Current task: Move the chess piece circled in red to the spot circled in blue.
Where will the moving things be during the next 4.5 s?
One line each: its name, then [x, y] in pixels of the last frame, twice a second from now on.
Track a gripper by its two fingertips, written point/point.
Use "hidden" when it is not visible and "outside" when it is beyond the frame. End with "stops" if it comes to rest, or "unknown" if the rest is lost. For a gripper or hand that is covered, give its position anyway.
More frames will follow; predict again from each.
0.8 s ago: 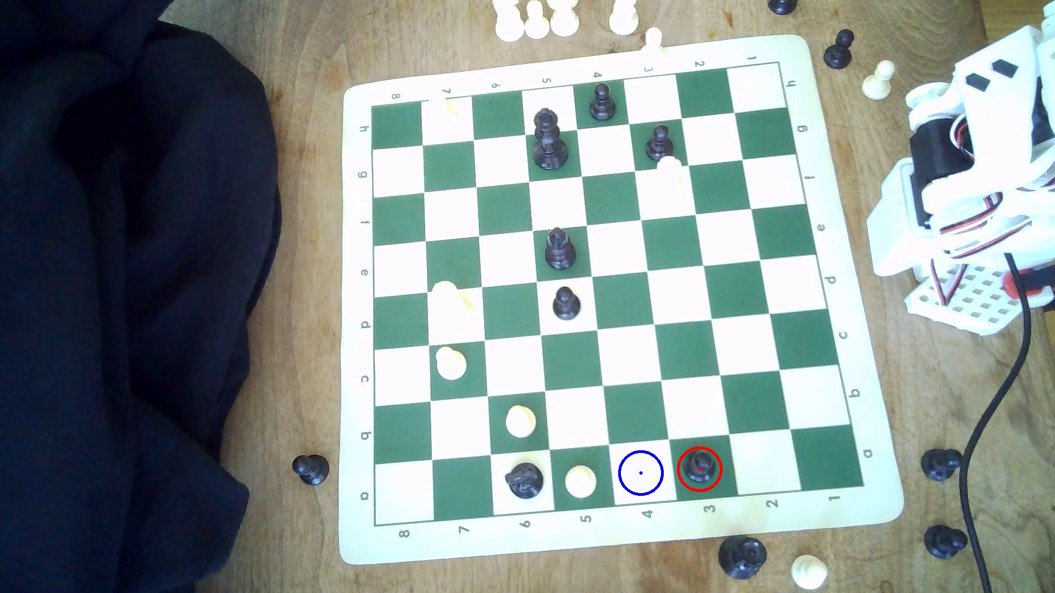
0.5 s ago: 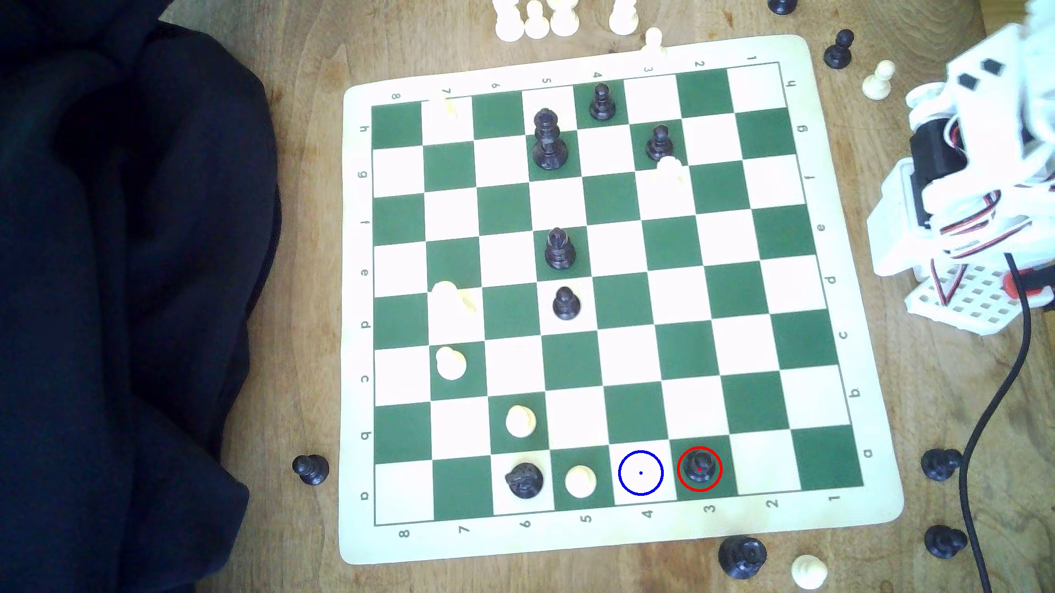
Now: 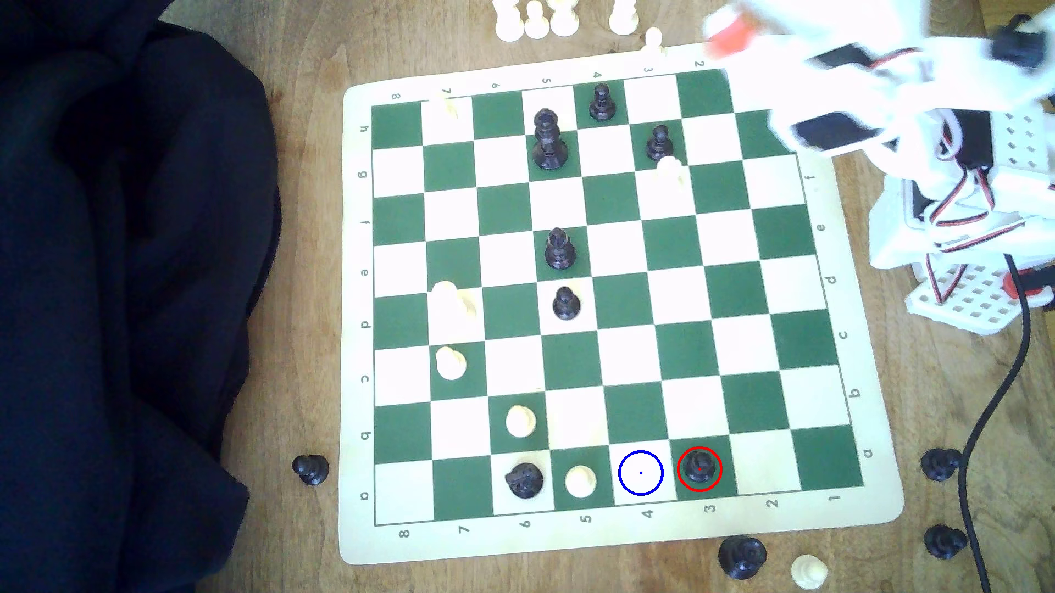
gripper: outside/[697, 9] [641, 200]/[661, 271] [700, 378]/[735, 422] [700, 441]/[723, 466] [695, 445]/[716, 469] [695, 448]/[709, 464] [682, 457]/[698, 476] [693, 457]/[702, 467] [683, 461]/[692, 472] [633, 462]/[641, 473]

